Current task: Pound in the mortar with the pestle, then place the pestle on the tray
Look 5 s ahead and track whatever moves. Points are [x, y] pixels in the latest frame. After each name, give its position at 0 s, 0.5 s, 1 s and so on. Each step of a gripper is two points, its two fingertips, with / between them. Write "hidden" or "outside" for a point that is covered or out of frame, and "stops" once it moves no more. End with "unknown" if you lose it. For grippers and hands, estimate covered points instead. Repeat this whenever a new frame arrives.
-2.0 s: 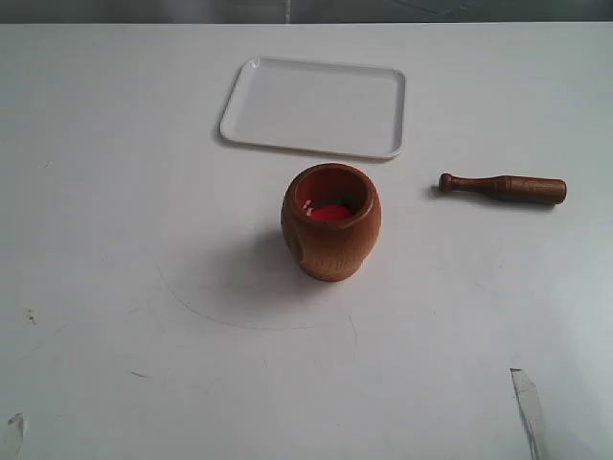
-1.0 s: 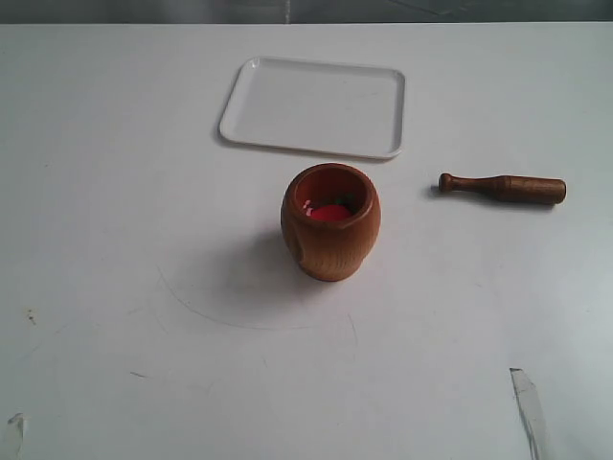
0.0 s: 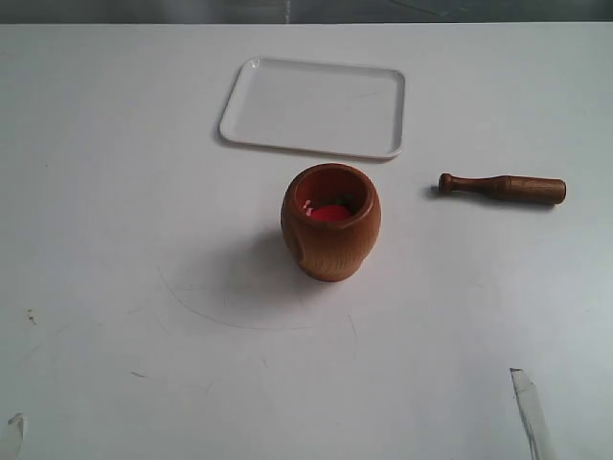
brown wooden pestle: [503, 189] [503, 189] [503, 189] [503, 189] [503, 189] [502, 188] [485, 170] [408, 106] [344, 135] [315, 167] [317, 165]
robot's right gripper: outside [593, 88]/[593, 88] [456, 181]/[464, 150] [464, 195]/[467, 161] [473, 185]/[481, 152] [468, 201]/[475, 169] [453, 159]/[461, 143] [421, 3]/outside [316, 113]/[336, 97] [300, 145]/[319, 132] [309, 122]/[329, 110]

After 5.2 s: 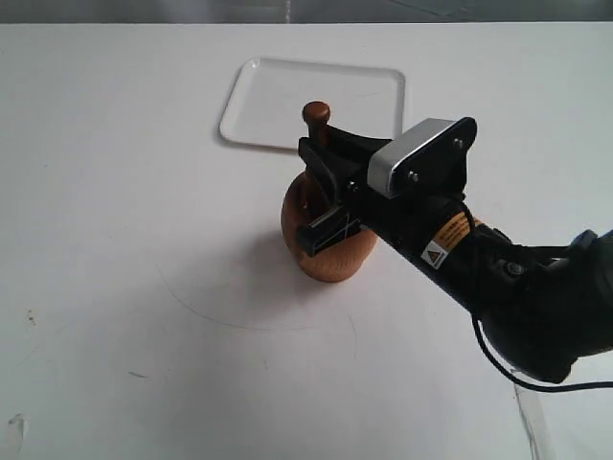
brown wooden pestle: [318, 164] [338, 87] [336, 125] [335, 140] [341, 74] [346, 72] [342, 102] [336, 90] [333, 74] [332, 69] [332, 69]
robot's right gripper: [301, 150]/[320, 138] [319, 63]/[344, 49] [314, 141]/[334, 129] [316, 146]/[336, 134] outside [320, 89]/[327, 74] outside outside outside outside outside

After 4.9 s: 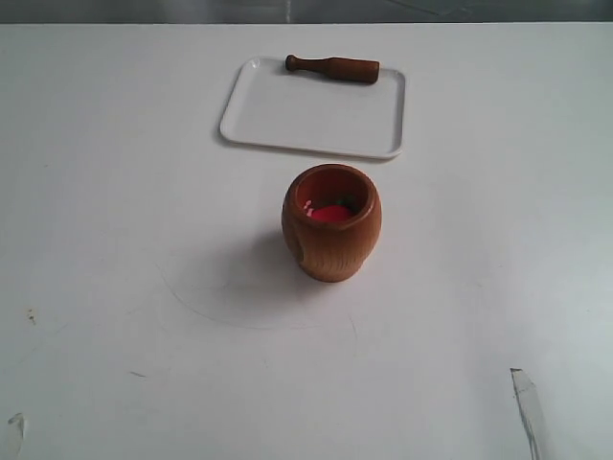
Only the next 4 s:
robot's right gripper: outside outside outside [586, 207]/[586, 207] [587, 225]/[587, 225] outside outside stops

